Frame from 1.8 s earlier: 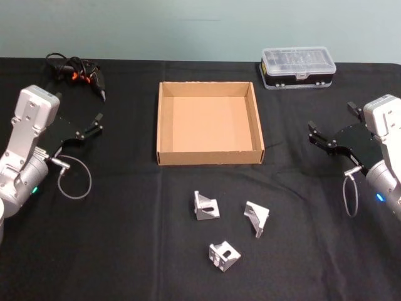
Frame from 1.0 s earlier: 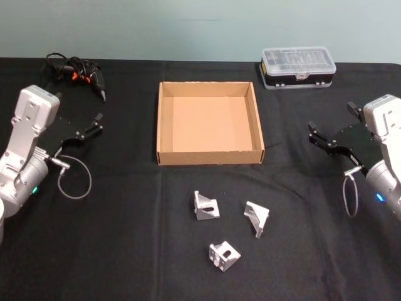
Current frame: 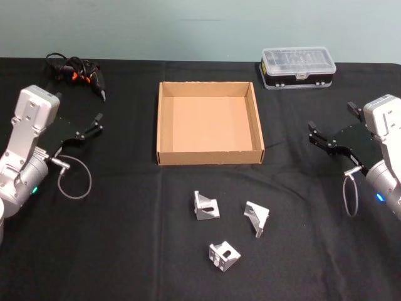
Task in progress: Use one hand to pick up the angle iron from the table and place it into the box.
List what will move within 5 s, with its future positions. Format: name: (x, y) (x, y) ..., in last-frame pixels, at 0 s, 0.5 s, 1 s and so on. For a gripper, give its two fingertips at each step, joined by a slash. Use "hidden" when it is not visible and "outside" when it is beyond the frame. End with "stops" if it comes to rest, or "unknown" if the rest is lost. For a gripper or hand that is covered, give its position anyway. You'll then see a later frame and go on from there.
robot's right gripper: (312, 125)/(349, 106) (312, 125)/(349, 106) (313, 121)/(350, 102) (320, 117)/(358, 97) (316, 146)/(351, 117) (304, 195)/(333, 162) (282, 239)/(306, 203) (269, 249)/(290, 213) (261, 241)/(282, 206) (254, 239)/(274, 205) (249, 235)/(269, 201)

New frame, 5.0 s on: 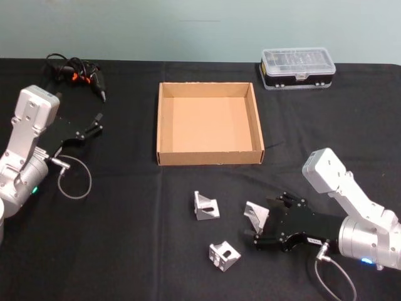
silver angle bracket: (257, 218) (257, 218) (257, 213) (259, 205) (272, 150) (269, 117) (254, 111) (244, 116) (240, 121) (239, 122) (239, 125)
robot's right gripper: (249, 235)/(269, 201) (248, 236)/(266, 205) (252, 227)/(264, 210) (253, 220)/(265, 202) (269, 158)/(284, 141) (263, 129)/(279, 113) (245, 119)/(260, 105) (234, 128)/(248, 115) (231, 130)/(245, 117) (230, 131)/(244, 119) (229, 134)/(246, 120)

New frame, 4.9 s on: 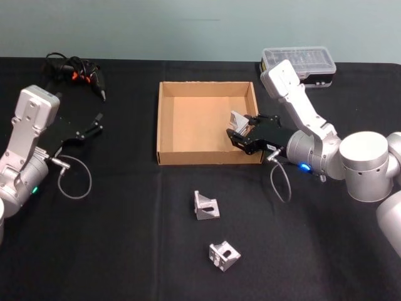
silver angle bracket: (239, 123) (238, 134) (238, 144) (238, 144) (238, 144) (238, 144) (238, 144) hidden hidden (238, 144) (238, 144)
robot's right gripper: (230, 133)/(245, 121) (225, 137)/(251, 116) (225, 134)/(252, 112) (233, 129)/(262, 104) (234, 156)/(262, 125) (204, 206)/(228, 169) (191, 224)/(217, 189) (188, 223)/(215, 192) (184, 222)/(212, 193) (181, 223)/(209, 194) (180, 224)/(205, 197)

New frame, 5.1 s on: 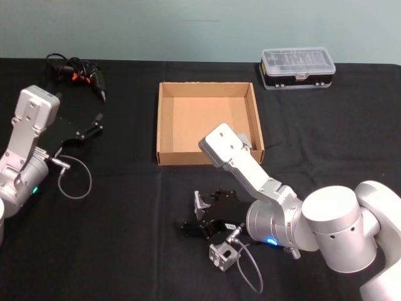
silver angle bracket: (206, 206) (200, 208) (194, 210) (198, 199) (218, 166) (237, 132) (237, 113) (225, 103) (209, 108) (201, 118) (203, 123)
robot's right gripper: (181, 224)/(204, 199) (186, 219)/(196, 208) (188, 217)/(192, 213) (193, 205)/(196, 201) (214, 171)/(217, 168) (238, 135)/(242, 132) (236, 115)/(240, 112) (221, 105)/(225, 103) (206, 111)/(209, 109) (196, 123)/(199, 120) (199, 127)/(202, 125)

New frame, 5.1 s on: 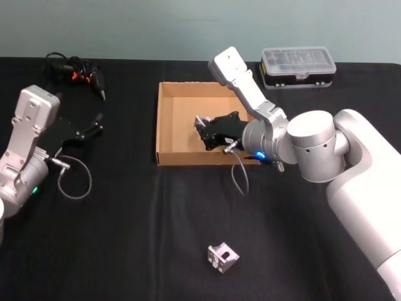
silver angle bracket: (204, 124) (205, 136) stops
robot's right gripper: (199, 128)/(202, 125) (192, 129)/(205, 118) (188, 128)/(215, 106) (216, 122)/(247, 97) (241, 147)/(272, 115) (235, 208)/(262, 168) (224, 257)/(246, 212) (225, 275)/(246, 231) (217, 281)/(238, 237) (211, 284)/(232, 241) (210, 285)/(231, 243)

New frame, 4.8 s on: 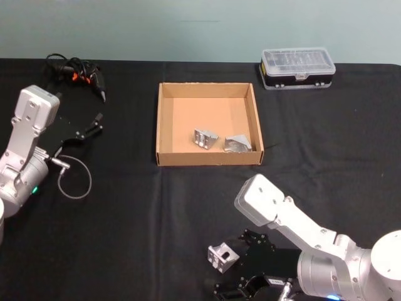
silver angle bracket: (222, 258) (222, 257) (222, 257) (221, 256) (222, 251) (232, 222) (250, 185) (258, 160) (257, 139) (245, 122) (233, 106)
robot's right gripper: (211, 285)/(231, 242) (209, 284)/(230, 243) (209, 278)/(224, 247) (214, 270)/(220, 258) (217, 267)/(219, 263) (228, 234)/(230, 230) (255, 183)/(258, 180) (259, 176)/(262, 172) (257, 139)/(261, 135) (238, 107)/(241, 104) (227, 101)/(230, 99)

